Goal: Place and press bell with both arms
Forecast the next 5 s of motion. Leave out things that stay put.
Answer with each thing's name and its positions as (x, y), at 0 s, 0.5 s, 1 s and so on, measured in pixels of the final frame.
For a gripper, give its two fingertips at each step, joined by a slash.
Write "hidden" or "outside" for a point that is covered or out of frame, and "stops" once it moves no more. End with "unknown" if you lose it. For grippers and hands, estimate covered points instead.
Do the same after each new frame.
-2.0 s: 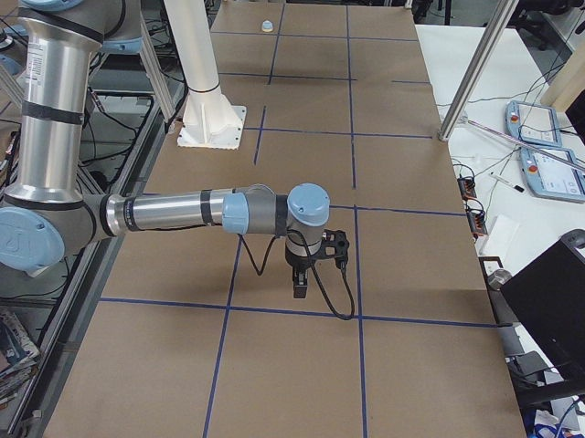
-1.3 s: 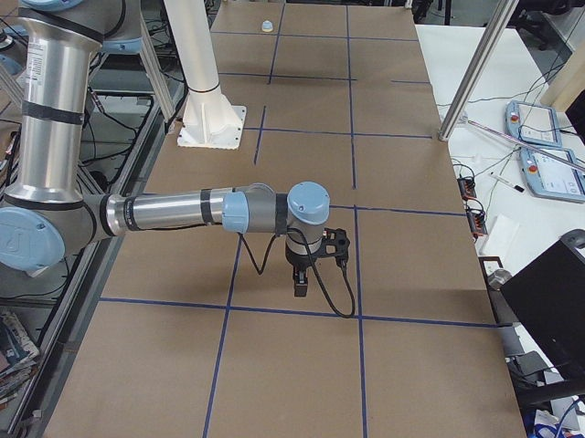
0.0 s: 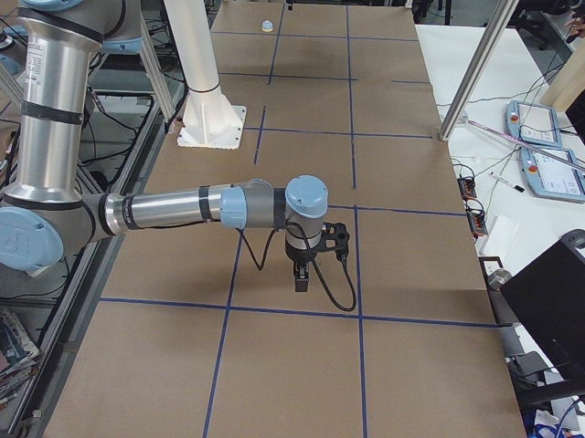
small blue and white bell: (267, 26) (267, 26) (267, 26) (267, 26) (267, 26) (272, 25) (281, 24) (298, 42) (316, 60) (334, 78) (337, 109)
robot's left gripper: (289, 7)/(286, 14) (277, 16)/(273, 23) (271, 23)/(265, 29) (267, 25)/(261, 31) (265, 26)/(258, 32) (265, 29)/(260, 33) (276, 27)/(272, 31) (297, 26)/(294, 31) (321, 36)/(319, 41) (329, 73)/(330, 79) (335, 109)/(337, 117)

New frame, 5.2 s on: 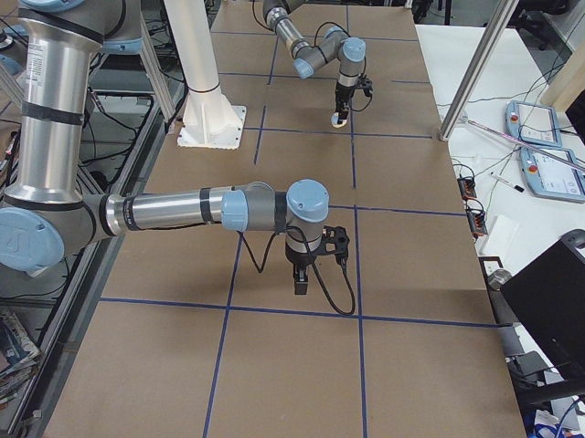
robot's left gripper: (334, 115)/(336, 123) (333, 117)/(335, 128) (337, 110)/(340, 122) (342, 82)/(343, 93) (344, 39)/(340, 49) (338, 6)/(333, 15) outside/(320, 4) outside/(313, 5) stops
robot's right gripper: (298, 259)/(299, 290) (298, 260)/(299, 290) (303, 256)/(305, 286) (318, 233)/(325, 260) (331, 197)/(338, 221) (335, 150)/(339, 171) (335, 115)/(336, 131) (345, 108)/(344, 120) (347, 117)/(347, 122) (344, 122)/(344, 122) (344, 123)/(344, 123)

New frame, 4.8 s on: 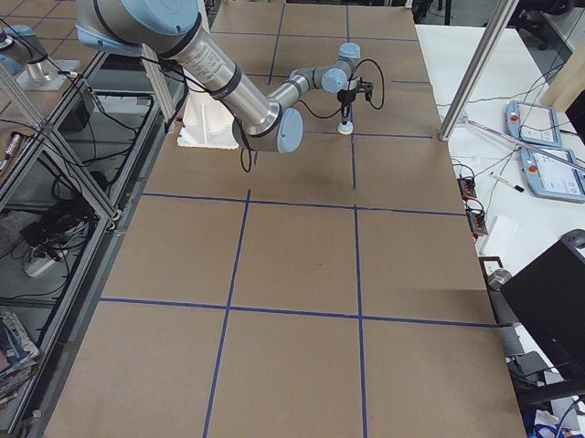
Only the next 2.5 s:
robot's right gripper: (344, 124)/(344, 124) (347, 117)/(347, 117) (359, 110)/(358, 117) (376, 133)/(379, 150) (359, 188)/(369, 208) (323, 222)/(331, 246)

